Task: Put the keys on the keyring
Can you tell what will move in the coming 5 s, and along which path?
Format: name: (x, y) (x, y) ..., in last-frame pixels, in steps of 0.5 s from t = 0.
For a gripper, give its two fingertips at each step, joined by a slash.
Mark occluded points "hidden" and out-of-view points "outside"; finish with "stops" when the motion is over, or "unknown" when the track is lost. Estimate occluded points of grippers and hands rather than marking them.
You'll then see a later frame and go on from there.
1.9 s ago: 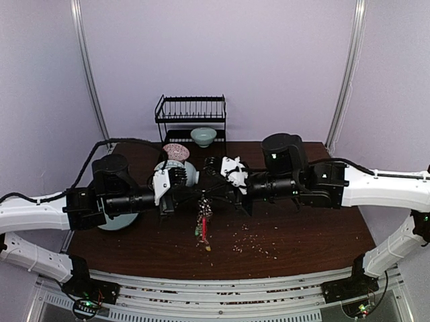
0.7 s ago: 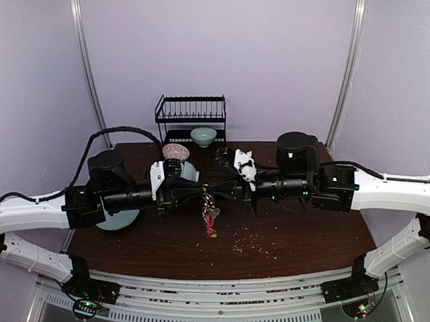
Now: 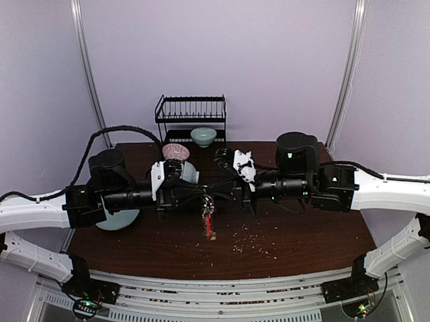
keyring with red handle and keys: (208, 215) (206, 218) (201, 208) (205, 206) (204, 208) (198, 207) (198, 208) (203, 209) (203, 208) (201, 210) (216, 225)
silver key with black tag: hidden hidden (282, 194) (282, 194) (282, 194) (282, 194) (282, 194) (282, 195) (281, 196) (268, 188) (240, 200)
robot's left gripper: (203, 189)/(203, 192) (203, 190)/(203, 190) (196, 183)/(196, 183) (195, 181)/(195, 181) (195, 183)/(195, 183) (194, 183)/(194, 183) (194, 183)/(194, 183) (194, 183)/(194, 183) (194, 183)/(194, 183) (194, 183)/(194, 183) (207, 202)/(207, 202)
robot's right gripper: (207, 190)/(207, 190) (206, 189)/(206, 189) (259, 151)/(266, 149) (285, 185)/(294, 186) (281, 185)/(287, 186) (281, 188)/(286, 188) (279, 188)/(283, 188) (279, 190)/(284, 190) (281, 192)/(282, 192) (276, 182)/(276, 182) (242, 186)/(242, 186)

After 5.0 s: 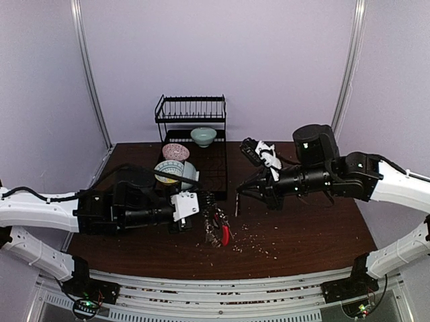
silver key with black tag: (237, 203) (231, 205) (227, 210) (224, 209) (222, 209) (222, 209) (220, 210) (213, 215) stops
robot's right gripper: (239, 189)/(239, 189) (232, 197)/(232, 197) (227, 200)/(227, 200) (221, 200)/(221, 200) (222, 197)/(222, 197) (223, 195)/(223, 195) (222, 199)/(222, 199) (216, 208)/(217, 205) (223, 197)/(224, 190) (212, 200)/(212, 193) (213, 206)/(212, 199)

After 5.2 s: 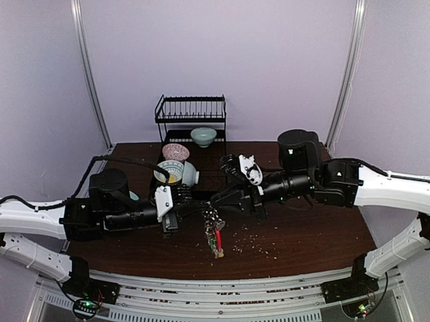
keyring with red handle and keys: (214, 230) (213, 230) (212, 231) (216, 229) (219, 223) (220, 229) (218, 229) (217, 230) (216, 232) (215, 229) (214, 225)
silver key with black tag: (214, 217) (213, 217) (213, 217) (217, 212) (220, 209) (219, 214) (218, 213) (217, 213) (216, 213) (214, 212) (214, 210)
robot's left gripper: (206, 205)/(206, 205) (206, 205)/(206, 205) (206, 206)/(206, 206) (208, 191)/(211, 201) (215, 199)/(216, 207) (215, 205)/(216, 208) (202, 192)/(204, 206) (210, 196)/(211, 207) (211, 199)/(212, 204) (212, 200)/(212, 200) (206, 197)/(206, 197)
robot's right gripper: (212, 205)/(212, 201) (212, 204)/(212, 200) (210, 203)/(210, 203) (221, 198)/(221, 198) (223, 199)/(223, 199) (221, 203)/(221, 203) (221, 202)/(221, 202) (220, 200)/(220, 200) (218, 199)/(218, 199) (217, 199)/(217, 199) (218, 202)/(219, 195)

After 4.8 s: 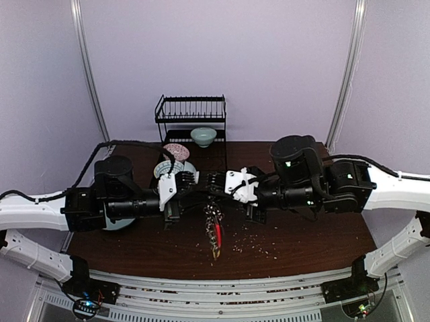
keyring with red handle and keys: (214, 227) (213, 220) (209, 212) (210, 209) (213, 209) (213, 207) (214, 207) (213, 207) (209, 207) stops
silver key with black tag: (214, 212) (213, 206) (213, 200) (212, 195) (214, 192) (213, 191) (213, 192) (212, 193) stops
robot's left gripper: (208, 198)/(208, 198) (205, 191)/(205, 191) (204, 184)/(204, 184) (206, 180)/(206, 180) (206, 178)/(206, 178) (208, 178)/(208, 178) (207, 181)/(207, 181) (207, 181)/(207, 181) (203, 176)/(203, 176) (203, 177)/(203, 177) (204, 180)/(204, 180)
robot's right gripper: (217, 201)/(217, 197) (232, 190)/(236, 179) (222, 189)/(226, 179) (216, 186)/(220, 176) (219, 175)/(219, 175) (218, 178)/(219, 177) (217, 181)/(217, 181) (216, 180)/(216, 180) (208, 189)/(210, 182) (230, 163)/(232, 156) (210, 178)/(211, 172)

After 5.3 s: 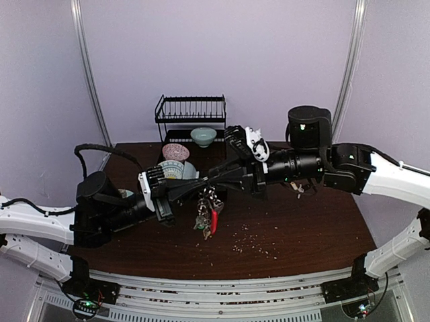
keyring with red handle and keys: (209, 210) (209, 215) (217, 214) (220, 213) (212, 217) (208, 217) (215, 215) (211, 216) (205, 217) (206, 217) (202, 216)
silver key with black tag: (210, 196) (210, 199) (217, 201) (219, 202) (216, 205) (210, 206) (212, 203) (210, 203) (207, 204) stops
robot's left gripper: (204, 181)/(204, 181) (204, 182)/(204, 182) (204, 175)/(209, 188) (212, 187)/(214, 195) (213, 191)/(213, 191) (206, 195)/(206, 195) (204, 190)/(204, 190) (203, 189)/(203, 189) (203, 191)/(203, 191) (199, 193)/(199, 193) (195, 184)/(195, 184)
robot's right gripper: (210, 181)/(210, 174) (209, 180)/(209, 180) (219, 182)/(219, 182) (218, 189)/(218, 189) (217, 190)/(217, 190) (216, 193)/(218, 179) (217, 190)/(220, 178) (214, 185)/(217, 177) (211, 188)/(212, 187) (208, 192)/(208, 192) (201, 201)/(201, 198)

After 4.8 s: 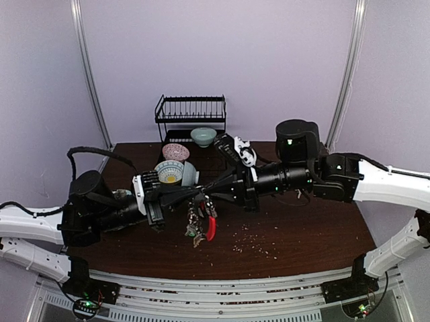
keyring with red handle and keys: (202, 217) (203, 215) (201, 210) (207, 215) (209, 217) (218, 215) (230, 212) (227, 221) (223, 227) (223, 223) (219, 218)
silver key with black tag: (203, 205) (205, 200) (204, 198) (208, 201) (209, 203) (217, 203) (230, 203) (227, 210) (226, 212) (223, 210) (220, 209)
robot's left gripper: (197, 190)/(197, 190) (196, 182)/(196, 182) (196, 180)/(196, 180) (203, 186)/(203, 186) (205, 190)/(205, 190) (209, 187)/(211, 194) (205, 183)/(211, 195) (220, 196)/(222, 205) (219, 196)/(221, 202) (216, 193)/(217, 198) (216, 193)/(217, 196)
robot's right gripper: (204, 193)/(204, 192) (202, 208)/(202, 204) (225, 191)/(226, 183) (209, 187)/(209, 180) (209, 188)/(209, 186) (217, 184)/(217, 184) (229, 191)/(229, 191) (223, 197)/(223, 197) stops

